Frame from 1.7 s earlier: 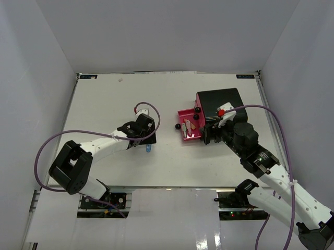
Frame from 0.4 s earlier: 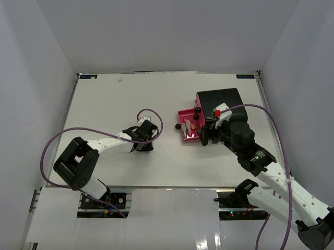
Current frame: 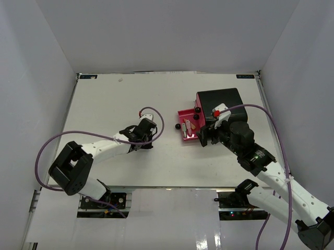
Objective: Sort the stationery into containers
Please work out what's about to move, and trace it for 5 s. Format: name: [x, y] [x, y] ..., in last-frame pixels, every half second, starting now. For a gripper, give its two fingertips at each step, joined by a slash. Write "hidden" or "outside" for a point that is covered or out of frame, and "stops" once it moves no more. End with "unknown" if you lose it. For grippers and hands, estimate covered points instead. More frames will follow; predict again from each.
blue highlighter: hidden [166, 108] [167, 111] [168, 114] [168, 116] [170, 117] [178, 114] [183, 122] [182, 125] stops
robot's left gripper: [146, 143]/[149, 144] [155, 119]/[158, 121] [161, 117]/[164, 120] [161, 120]/[164, 123] [162, 120]/[164, 124] [160, 119]/[166, 127] [164, 121]/[171, 136] [171, 126]/[175, 142] [179, 132]/[180, 144] [180, 133]/[181, 141] [181, 136]/[181, 139]
robot's right gripper: [196, 131]/[211, 122] [182, 126]/[195, 116] [167, 119]/[178, 112] [166, 115]/[174, 110] [167, 114]/[171, 112] [168, 114]/[169, 113] [179, 108]/[180, 106] [180, 124]/[181, 122] [179, 128]/[179, 126] stops

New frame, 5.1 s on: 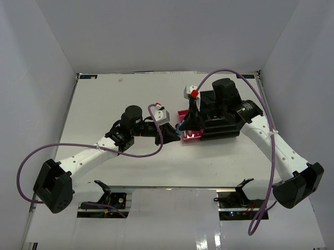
robot's right gripper: [179, 127]/[179, 126] [179, 127]/[179, 125] [179, 127]/[179, 125] [180, 127]/[180, 125] [182, 126]/[183, 122] [182, 126]/[182, 122] [182, 127]/[182, 123] [182, 128]/[182, 126] [183, 127]/[183, 125] [184, 126]/[184, 125] [185, 123]/[185, 121]

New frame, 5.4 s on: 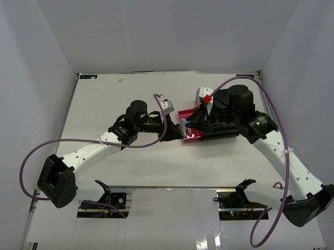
blue highlighter: [183, 123] [184, 118] [183, 118] [182, 123] [182, 128] [181, 128] [182, 128] [185, 125] [185, 122] [184, 119] [184, 116]
robot's right gripper: [184, 125]/[185, 120] [184, 134]/[185, 126] [184, 134]/[185, 126] [185, 132]/[187, 125] [182, 130]/[183, 124] [181, 128]/[182, 126] [182, 126]/[183, 125] [186, 122]/[186, 120] [186, 119]/[186, 117] [184, 121]/[185, 115] [184, 123]/[185, 115]

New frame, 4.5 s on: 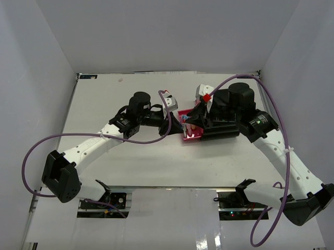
blue highlighter: [184, 119] [184, 116] [184, 115] [180, 118] [177, 122] [176, 124] [176, 125] [175, 127] [173, 129] stops
robot's left gripper: [183, 128]/[183, 130] [182, 127]/[183, 129] [182, 124]/[182, 126] [181, 123]/[182, 125] [176, 127]/[176, 130] [175, 129]/[175, 132] [175, 131]/[176, 133] [175, 132]/[175, 134] [172, 136]/[172, 138] [169, 138]/[169, 140] [169, 138]/[169, 140]
robot's right gripper: [184, 121]/[185, 115] [184, 123]/[185, 115] [182, 132]/[183, 123] [183, 131]/[184, 122] [184, 124]/[186, 116] [178, 125]/[179, 119] [177, 124]/[177, 121] [176, 125]/[176, 123] [174, 130]/[175, 127] [171, 131]/[171, 129] [171, 132]/[171, 129]

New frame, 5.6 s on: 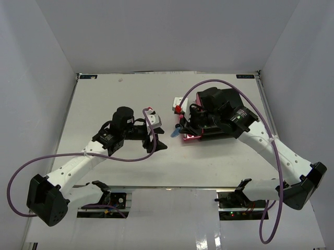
blue highlighter: [177, 131] hidden hidden hidden [183, 122] [183, 122] [183, 122] [185, 122] [193, 121] hidden hidden
pink drawer with black knob: [191, 124] [191, 124] [191, 124] [191, 124] [191, 124] [191, 124] [191, 124] [193, 124] [202, 123] [208, 122] [209, 122]
robot's left gripper: [165, 132]/[167, 147] [141, 122]/[154, 129] [127, 119]/[142, 120] [127, 119]/[142, 120] [142, 123]/[154, 125] [163, 126]/[172, 129] [171, 124]/[177, 130] [179, 124]/[183, 128] [191, 121]/[193, 125] [196, 119]/[199, 124] [187, 113]/[195, 123]
robot's right gripper: [179, 130]/[180, 128] [185, 124]/[186, 122] [185, 118]/[187, 116] [182, 119]/[190, 111] [213, 88]/[231, 83] [232, 95]/[247, 97] [226, 99]/[239, 100] [224, 99]/[236, 100] [223, 99]/[235, 100] [223, 99]/[235, 99] [226, 95]/[240, 95]

